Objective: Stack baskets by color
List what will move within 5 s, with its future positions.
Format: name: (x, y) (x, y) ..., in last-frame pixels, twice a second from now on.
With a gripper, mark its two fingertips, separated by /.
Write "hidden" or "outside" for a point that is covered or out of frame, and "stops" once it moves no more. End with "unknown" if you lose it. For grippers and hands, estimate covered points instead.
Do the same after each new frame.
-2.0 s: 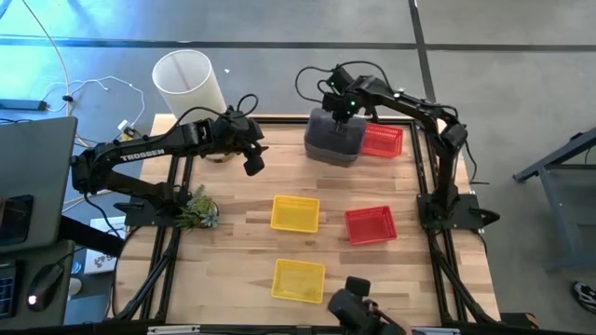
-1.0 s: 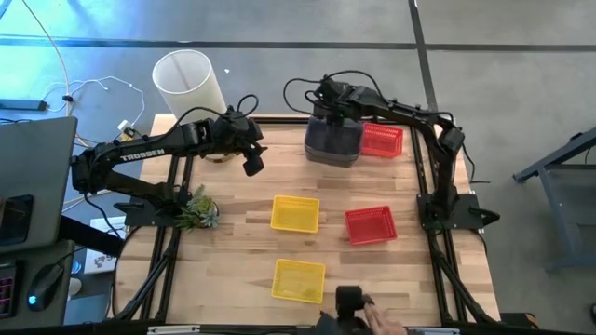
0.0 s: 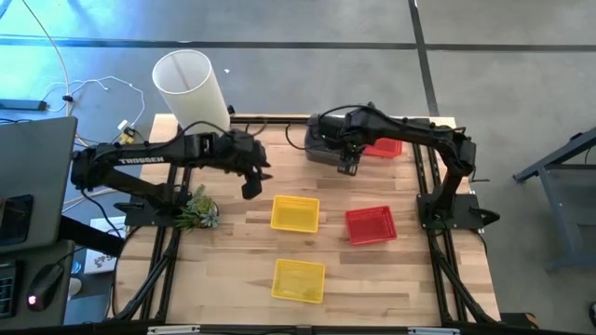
yellow basket: (298, 281) (298, 281) (298, 281) (298, 281) (298, 281) (297, 280) (296, 279) (294, 272) (294, 231) (295, 209) (295, 211)
robot's left gripper: (270, 166)/(272, 175) (278, 193)/(278, 204) (289, 223)/(288, 234) (289, 242)/(288, 253) (288, 254)/(287, 264) (288, 254)/(287, 264) (288, 262)/(287, 265) (289, 257)/(289, 257) (285, 210)/(285, 210) (286, 191)/(286, 191) (290, 194)/(290, 194)

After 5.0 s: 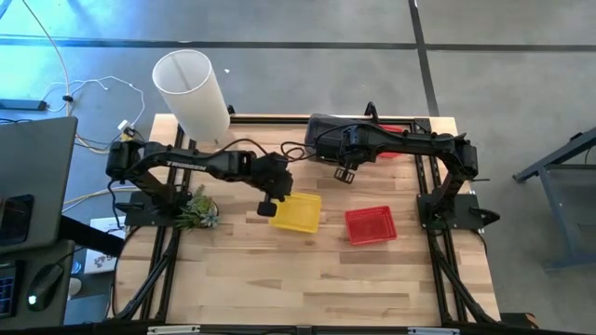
robot's left gripper: (289, 194)/(289, 194) (290, 194)/(289, 195) (290, 191)/(289, 197) (290, 191)/(290, 194) (291, 193)/(291, 193) (291, 191)/(290, 193) (289, 197)/(288, 199) (288, 195)/(288, 195) (289, 193)/(289, 196) (289, 189)/(288, 196) (276, 188)/(275, 194)
robot's right gripper: (350, 156)/(353, 148) (349, 162)/(353, 154) (351, 162)/(354, 155) (352, 161)/(355, 153) (352, 161)/(355, 153) (352, 161)/(355, 153) (352, 162)/(356, 154) (353, 162)/(356, 154) (354, 162)/(357, 154) (357, 164)/(361, 156) (368, 163)/(371, 155)

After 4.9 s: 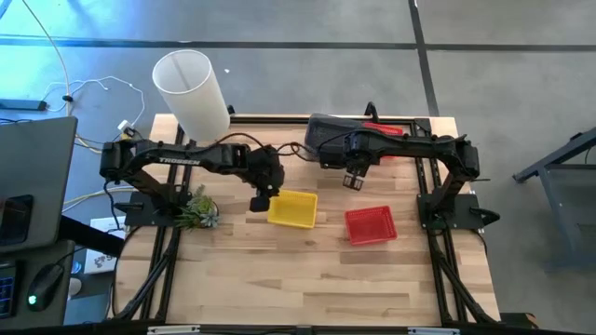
red basket: (380, 140) (380, 140) (380, 140) (380, 140) (380, 140) (380, 140) (380, 140) (382, 141) (386, 142) (390, 143) (399, 146)
robot's right gripper: (359, 164)/(362, 156) (381, 165)/(384, 157) (377, 151)/(380, 144) (376, 149)/(380, 142) (375, 144)/(379, 138) (375, 149)/(377, 141) (377, 152)/(380, 145) (376, 155)/(379, 148) (377, 152)/(377, 150) (381, 150)/(381, 150) (390, 152)/(390, 152)

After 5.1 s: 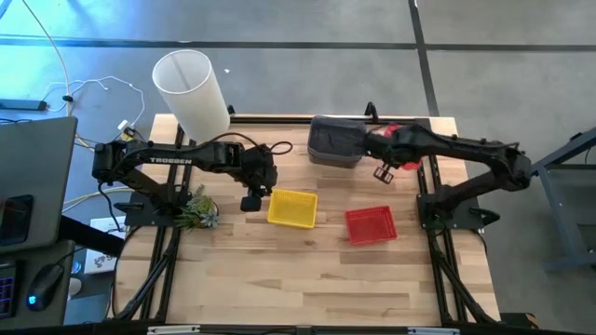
red basket: (401, 147) (393, 167) (388, 177) (377, 194) (370, 214) stops
robot's right gripper: (392, 156)/(392, 156) (387, 179)/(387, 179) (384, 190)/(384, 190) (373, 206)/(373, 206) (370, 232)/(370, 232) (371, 236)/(371, 236) (371, 237)/(371, 235) (372, 230)/(372, 222) (370, 232)/(371, 223) (356, 195)/(358, 187) (360, 154)/(364, 147)

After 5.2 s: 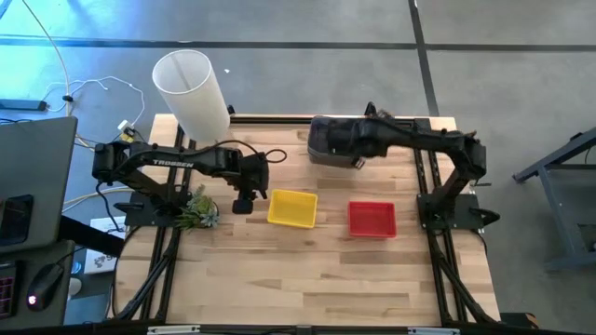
dark gray basket stack: (337, 140) (337, 140) (337, 140) (329, 140) (305, 140) (301, 141) stops
robot's right gripper: (368, 141)/(372, 134) (375, 126)/(382, 121) (376, 128)/(382, 124) (362, 130)/(368, 127) (341, 139)/(346, 135) (335, 147)/(340, 143) (341, 147)/(346, 143) (348, 158)/(352, 152) (360, 174)/(362, 167) (374, 193)/(376, 186) (372, 217)/(374, 210)

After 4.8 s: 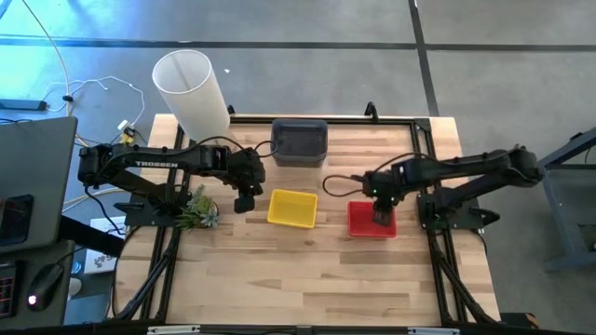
red basket: (372, 219) (372, 219) (368, 207) (370, 187) (371, 169) (374, 161) stops
red basket: (372, 220) (372, 220) (368, 208) (370, 188) (371, 170) (374, 162) stops
robot's left gripper: (259, 188)/(259, 194) (259, 187)/(259, 194) (259, 187)/(260, 194) (260, 187)/(259, 194) (260, 187)/(260, 193) (260, 187)/(260, 194) (260, 189)/(259, 195) (262, 192)/(261, 198) (262, 198)/(260, 205) (244, 207)/(241, 214) (238, 209)/(235, 215)
robot's right gripper: (375, 209)/(377, 203) (370, 220)/(372, 214) (365, 210)/(369, 204) (364, 190)/(368, 185) (368, 170)/(372, 165) (374, 160)/(377, 154) (374, 160)/(378, 154) (369, 165)/(373, 160) (346, 176)/(348, 170) (341, 195)/(341, 186) (363, 176)/(364, 167)

